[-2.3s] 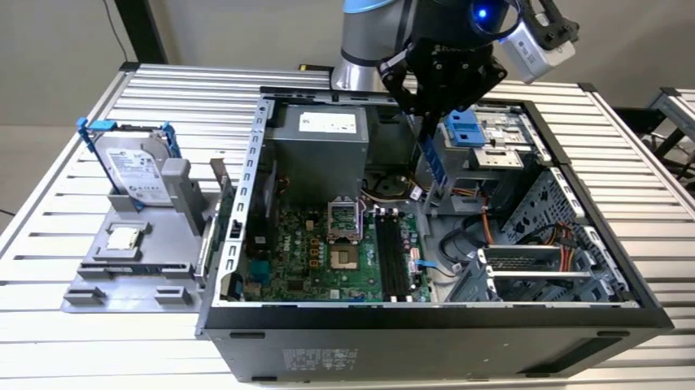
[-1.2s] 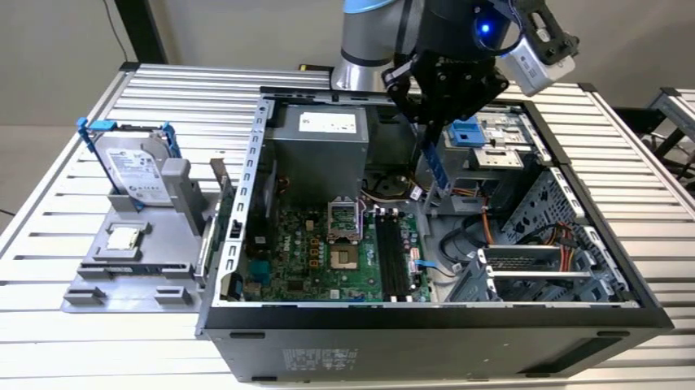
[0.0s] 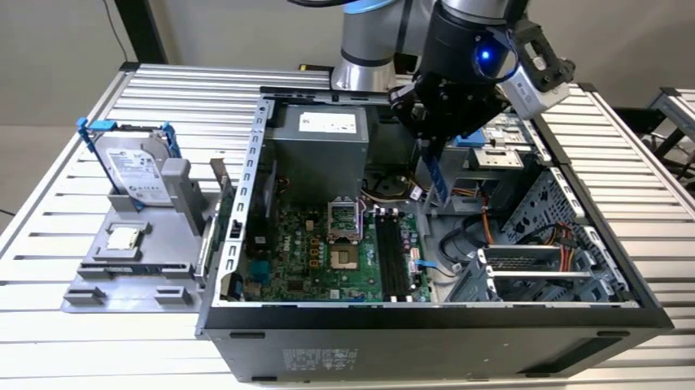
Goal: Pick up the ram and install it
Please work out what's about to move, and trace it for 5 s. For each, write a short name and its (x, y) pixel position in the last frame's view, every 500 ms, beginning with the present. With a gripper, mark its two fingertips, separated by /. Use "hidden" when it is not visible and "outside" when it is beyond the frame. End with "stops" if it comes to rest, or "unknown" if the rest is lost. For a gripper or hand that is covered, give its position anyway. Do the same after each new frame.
blue RAM stick: (433, 169) (432, 174) (430, 180) (429, 185) (427, 192) (425, 198) (424, 204) (423, 211) (422, 218) (420, 224) (418, 231)
gripper: (429, 159)/(429, 159) (428, 164)/(428, 164) (426, 169)/(426, 169) (424, 174)/(424, 174) (423, 179)/(423, 179) (421, 184)/(421, 184) (420, 190)/(420, 190) (420, 193)/(420, 193) (420, 204)/(420, 204) (419, 209)/(419, 209) (417, 215)/(417, 215)

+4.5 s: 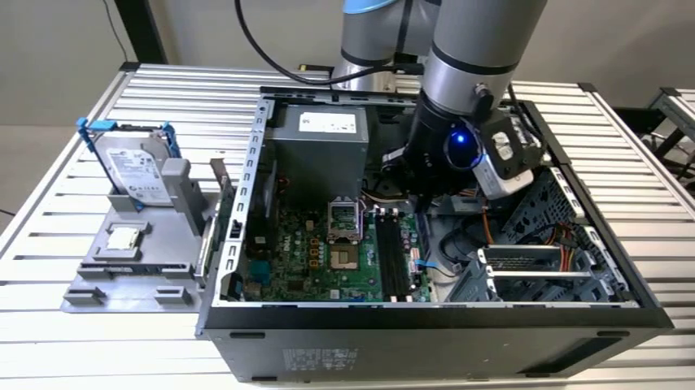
blue RAM stick: (420, 224) (418, 231) (415, 238) (413, 244) (411, 250) (409, 254) stops
gripper: (419, 209)/(419, 209) (417, 215)/(417, 215) (413, 220)/(413, 220) (411, 226)/(411, 226) (410, 230)/(410, 230) (409, 233)/(409, 233) (408, 236)/(408, 236) (406, 237)/(406, 237) stops

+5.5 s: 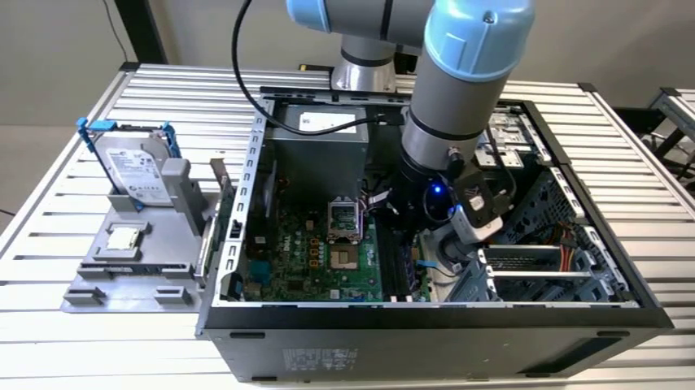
gripper: (404, 240)/(404, 240) (404, 240)/(404, 240) (404, 240)/(404, 240) (403, 240)/(403, 240) (403, 240)/(403, 240) (402, 241)/(402, 241) (402, 242)/(402, 242) (402, 244)/(402, 244) (424, 240)/(381, 240) (433, 238)/(375, 237) (436, 229)/(377, 229)

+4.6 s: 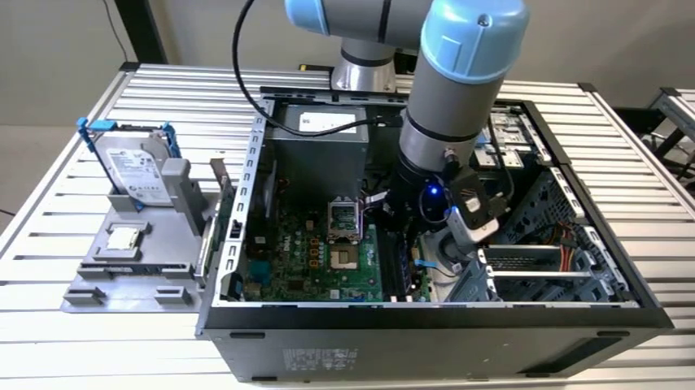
gripper: (433, 236)/(375, 236) (437, 228)/(377, 227) (413, 231)/(399, 231) (406, 232)/(406, 232) stops

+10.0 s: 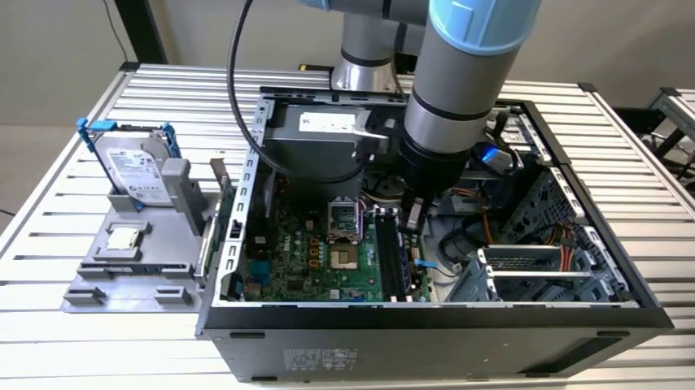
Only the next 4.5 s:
gripper: (406, 230)/(406, 230) (405, 230)/(405, 230) (405, 230)/(405, 230) (404, 231)/(404, 231) (403, 234)/(403, 234) (403, 236)/(403, 236) (404, 242)/(404, 242) (402, 246)/(402, 246) (404, 240)/(404, 240) (408, 231)/(408, 231)

